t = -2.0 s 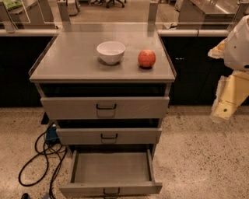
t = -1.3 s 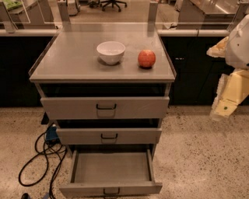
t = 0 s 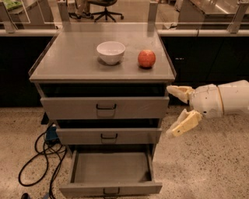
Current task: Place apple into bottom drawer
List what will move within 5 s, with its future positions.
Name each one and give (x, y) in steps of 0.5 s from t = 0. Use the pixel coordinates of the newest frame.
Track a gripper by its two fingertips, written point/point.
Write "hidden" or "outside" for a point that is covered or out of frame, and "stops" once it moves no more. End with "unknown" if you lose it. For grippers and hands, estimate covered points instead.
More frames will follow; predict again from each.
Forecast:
robot gripper: (168, 134)/(168, 89) (170, 128)/(170, 83) (186, 109)/(187, 69) (201, 90)/(203, 56) (198, 87)/(202, 54) (178, 60)/(196, 39) (167, 34)/(184, 28) (157, 34)/(169, 27) (151, 42)/(159, 31) (146, 50)/(159, 32) (143, 52)/(159, 32)

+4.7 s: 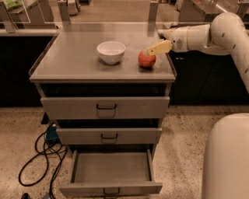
red apple: (147, 59) (147, 59) (147, 59) (147, 59) (147, 59) (147, 58) (147, 57) (147, 55) (147, 54) (157, 43) (167, 32)
robot gripper: (144, 52)/(159, 32) (143, 52)/(159, 32) (141, 51)/(158, 32) (139, 56)/(158, 37) (137, 61)/(155, 43) (138, 60)/(154, 44) (139, 58)/(150, 46) (139, 56)/(148, 48) (139, 55)/(147, 47) (147, 45)/(155, 35) (155, 34)/(163, 23)

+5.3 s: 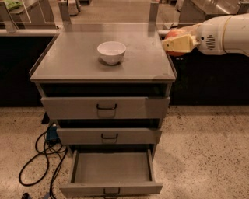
red apple: (177, 42) (176, 44) (174, 56) (168, 89) (160, 124) (156, 141) (153, 150) (154, 156) (154, 160) (146, 164) (139, 165)
robot gripper: (163, 45)/(173, 31) (163, 46)/(172, 33) (161, 58)/(171, 44) (158, 93)/(167, 78) (152, 130)/(158, 114) (149, 147)/(155, 132) (146, 155)/(153, 142) (148, 160)/(153, 149) (148, 164)/(153, 153) (140, 168)/(146, 157) (133, 168)/(140, 158)

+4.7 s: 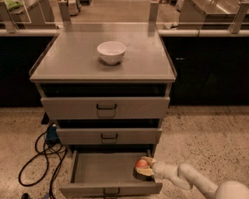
red apple: (142, 165) (138, 165) (137, 163) (136, 161) (132, 160) (128, 160) (125, 162) (123, 164) stops
robot gripper: (136, 169)/(142, 158) (132, 168)/(139, 158) (131, 166)/(138, 156) (130, 165)/(137, 154) (126, 164)/(132, 154) (122, 164)/(128, 154) (119, 167)/(126, 156) (118, 168)/(124, 157) stops

